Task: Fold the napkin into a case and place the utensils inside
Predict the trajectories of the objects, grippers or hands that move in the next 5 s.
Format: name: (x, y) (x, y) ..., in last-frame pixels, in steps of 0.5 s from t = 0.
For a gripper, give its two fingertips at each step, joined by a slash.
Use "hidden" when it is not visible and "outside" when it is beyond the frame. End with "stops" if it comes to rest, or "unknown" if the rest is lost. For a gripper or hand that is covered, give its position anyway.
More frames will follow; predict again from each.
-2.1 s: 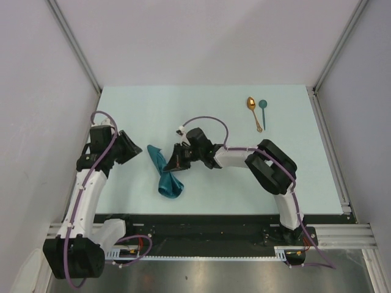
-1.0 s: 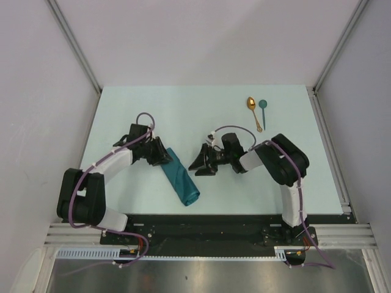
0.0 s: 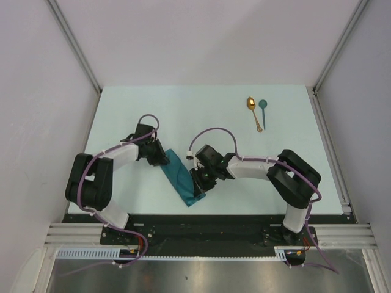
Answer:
gold spoon: (254, 113) (254, 113) (254, 113) (248, 122) (241, 132) (219, 140) (212, 147) (209, 168) (200, 174) (201, 180) (199, 191)
teal spoon: (263, 113) (263, 113) (263, 113) (273, 112) (284, 110) (288, 110) stops
robot's left gripper: (167, 163)/(169, 162) (165, 151)/(170, 148) (190, 158)/(198, 158) (196, 155)/(203, 157) (201, 160)/(208, 162) (211, 157)/(218, 157) (211, 167)/(211, 167) (197, 185)/(197, 185) (189, 192)/(189, 192) (188, 195)/(188, 195) (171, 164)/(176, 165)
robot's right gripper: (195, 196)/(197, 195) (193, 187)/(205, 183) (231, 111)/(248, 111) (251, 114)/(263, 113) (247, 118)/(247, 118) (219, 139)/(219, 139) (210, 141)/(215, 144) (214, 153)/(219, 149) (215, 161)/(220, 156) (216, 163)/(216, 163) (222, 187)/(222, 187)

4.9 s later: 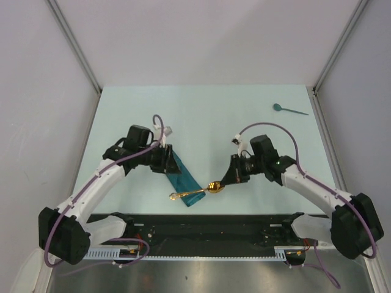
gold spoon: (199, 191) (204, 188) (201, 183) (197, 180) (191, 179) (186, 178) stops
teal spoon: (288, 110) (288, 110) (288, 110) (288, 110) (288, 110) (288, 110) (288, 110) (288, 110) (288, 110) (287, 111) (280, 116)
robot's left gripper: (176, 171)/(181, 172) (169, 152)/(169, 152) (169, 149)/(169, 149) (168, 152)/(168, 152) (169, 153)/(169, 153) (168, 154)/(168, 154) (166, 146)/(168, 145) (189, 146)/(194, 146) (192, 150)/(196, 150) (193, 151)/(197, 152) (192, 154)/(196, 154)
robot's right gripper: (221, 183)/(221, 183) (224, 192)/(224, 192) (219, 188)/(219, 188) (211, 185)/(211, 185) (202, 185)/(202, 185) (199, 188)/(199, 188) (201, 173)/(213, 187) (265, 116)/(283, 124) (293, 106)/(305, 118) (285, 107)/(298, 116) (279, 120)/(279, 120)

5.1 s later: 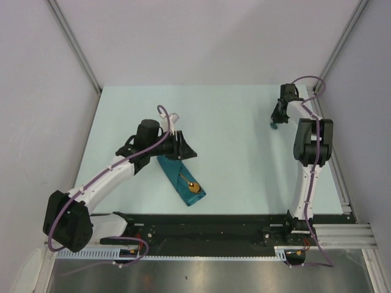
teal spoon: (280, 117) (200, 158) (185, 166) (179, 165) (181, 167) (185, 170) (193, 185) stops
robot's left gripper: (191, 154)/(197, 155) (184, 157)/(192, 152) (178, 158)/(181, 156) (178, 151)/(178, 151) (181, 150)/(181, 150) (166, 151)/(174, 147) (166, 156)/(166, 156) (167, 152)/(167, 152) (168, 153)/(168, 153) (169, 155)/(169, 155) (168, 160)/(168, 160)
robot's right gripper: (275, 122)/(275, 122) (198, 161)/(198, 161) (185, 172)/(185, 172) (194, 174)/(203, 172) (189, 178)/(192, 178) (198, 187)/(198, 187) (207, 200)/(207, 200) (210, 203)/(210, 203) (211, 198)/(211, 198) stops

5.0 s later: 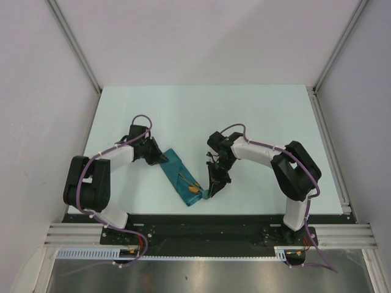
gold spoon: (187, 180) (187, 180) (187, 180) (190, 180) (193, 180) (196, 181) (196, 181) (193, 180) (190, 176) (185, 176) (185, 176)
teal spoon: (195, 186) (189, 183) (183, 180) stops
robot's left gripper: (168, 160)/(168, 160) (169, 162)/(169, 162) (169, 162)/(169, 162) (171, 161)/(171, 160) (173, 146)/(182, 145) (182, 156)/(187, 156) (179, 155)/(183, 154) (178, 152)/(180, 151) (180, 152)/(182, 152) stops
robot's right gripper: (210, 196)/(210, 196) (203, 194)/(203, 194) (194, 192)/(194, 192) (185, 191)/(192, 193) (178, 177)/(193, 176) (213, 176)/(225, 181) (211, 184)/(214, 186) (208, 187)/(208, 187) (203, 186)/(203, 186) (197, 185)/(197, 185) (191, 181)/(198, 191)

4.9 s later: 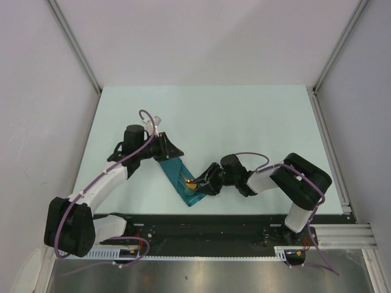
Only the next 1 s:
robot's left gripper: (180, 154)/(183, 153) (179, 158)/(187, 158) (191, 178)/(200, 183)
robot's right gripper: (192, 183)/(196, 190) (202, 175)/(216, 181) (229, 171)/(246, 173)

